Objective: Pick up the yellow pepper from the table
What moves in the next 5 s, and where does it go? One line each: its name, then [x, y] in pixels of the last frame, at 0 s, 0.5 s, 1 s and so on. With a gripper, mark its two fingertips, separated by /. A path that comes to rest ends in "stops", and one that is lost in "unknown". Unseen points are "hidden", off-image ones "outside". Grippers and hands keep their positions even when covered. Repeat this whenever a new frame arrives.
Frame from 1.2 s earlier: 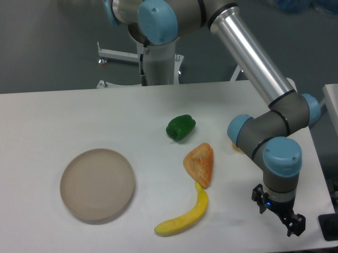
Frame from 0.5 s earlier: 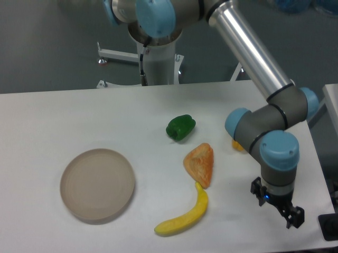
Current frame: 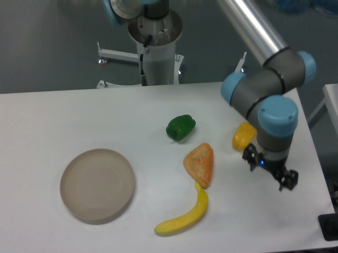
yellow pepper: [243, 137] [243, 137] [243, 137] [243, 137] [243, 137] [245, 137] [248, 138] [253, 143] [244, 159] [235, 173] [234, 175]
gripper: [281, 189]/[254, 171] [269, 155]/[244, 138] [265, 147]/[242, 131] [264, 144]/[241, 128] [259, 144]/[237, 128] [257, 144]/[236, 128] [254, 139]/[245, 133] [261, 141]/[252, 135] [255, 161]/[244, 153] [241, 176]/[231, 168] [241, 178]/[231, 170]

